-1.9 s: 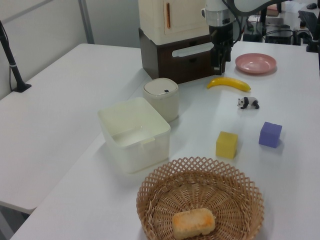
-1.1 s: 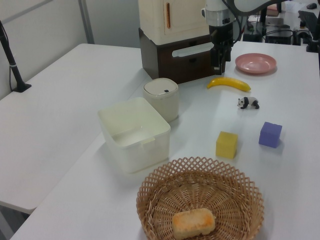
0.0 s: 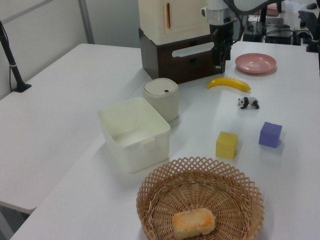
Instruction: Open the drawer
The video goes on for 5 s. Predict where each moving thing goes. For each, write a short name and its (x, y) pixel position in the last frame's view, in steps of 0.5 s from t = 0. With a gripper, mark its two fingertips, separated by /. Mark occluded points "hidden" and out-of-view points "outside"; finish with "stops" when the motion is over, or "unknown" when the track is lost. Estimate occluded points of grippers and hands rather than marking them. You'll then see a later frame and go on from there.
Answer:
gripper: (227, 60)/(220, 73) (227, 53)/(224, 65) (220, 41)/(218, 52) (212, 43)/(209, 55) (210, 43)/(206, 54) (202, 42)/(200, 55) (198, 44)/(199, 57) (195, 42)/(197, 54) (193, 49)/(195, 59) (191, 51)/(193, 59) (191, 51)/(193, 58)

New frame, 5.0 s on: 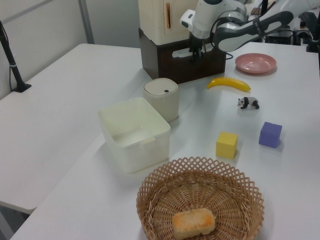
dark brown drawer with white handle: (193, 53) (193, 53) (193, 53) (193, 54) (194, 55) (195, 58) (197, 60) stops
gripper: (191, 51)/(193, 58) (194, 51)/(196, 56) (195, 52)/(196, 57) (194, 53)/(195, 57) (197, 57)/(198, 60) (200, 61)/(200, 64) (200, 68)/(201, 71) (200, 68)/(201, 71) (201, 70)/(202, 76) (204, 66)/(202, 81) (212, 69)/(201, 81)

